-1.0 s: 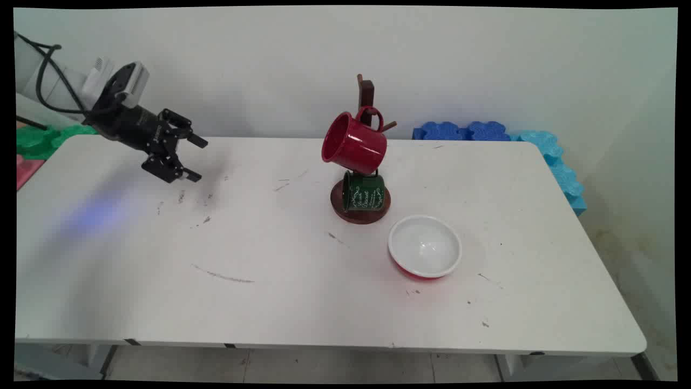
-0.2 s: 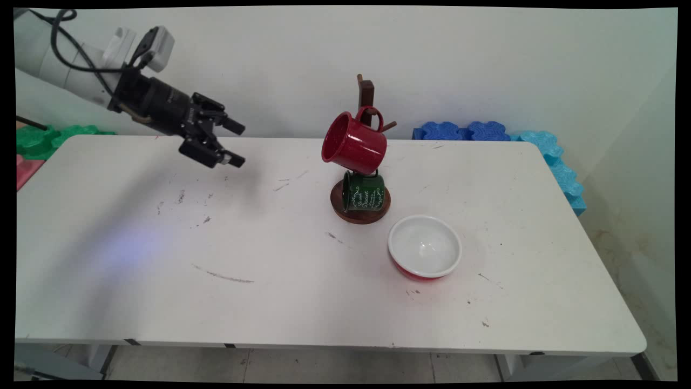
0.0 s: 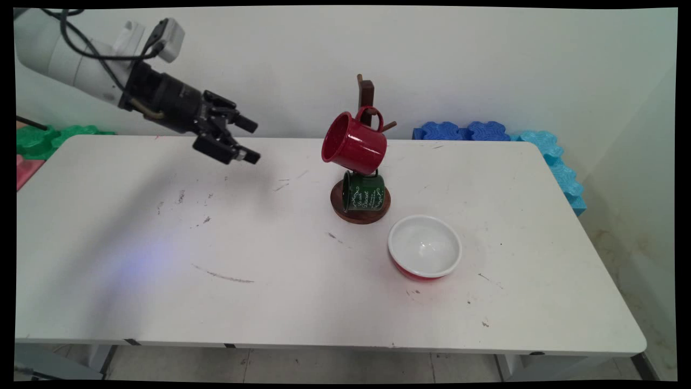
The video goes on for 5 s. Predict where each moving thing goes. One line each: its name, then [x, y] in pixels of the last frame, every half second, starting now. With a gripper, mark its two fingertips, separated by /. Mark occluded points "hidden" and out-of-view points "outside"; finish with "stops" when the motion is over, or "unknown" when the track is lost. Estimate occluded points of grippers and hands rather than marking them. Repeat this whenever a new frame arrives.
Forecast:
red mug: [355, 142] [355, 142] [355, 142] [355, 142] [355, 142] [355, 142] [356, 142] [360, 141] [361, 139] [365, 140] [371, 142]
black robot gripper: [258, 159]/[256, 129] [296, 149]/[287, 123] [328, 142]/[313, 121] [347, 143]/[328, 125] [357, 147]/[338, 129] [364, 149]/[345, 133] [364, 149]/[351, 138] [363, 146]/[358, 142] [365, 144]/[360, 140] [367, 144]/[362, 141] [373, 147]/[367, 144]

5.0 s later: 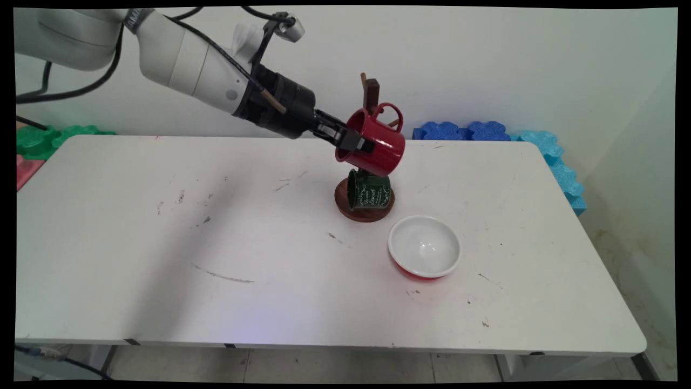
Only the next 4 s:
red mug: [371, 142] [373, 147] [344, 155] [307, 160] [282, 159] [271, 161] [269, 167] [268, 174] [268, 178]
black robot gripper: [373, 147]/[367, 144] [373, 154]/[367, 150] [338, 165]/[334, 160] [299, 171]/[297, 166] [274, 172]/[272, 167] [264, 175]/[263, 169] [262, 181]/[261, 175] [262, 187]/[261, 182] [261, 191]/[260, 186]

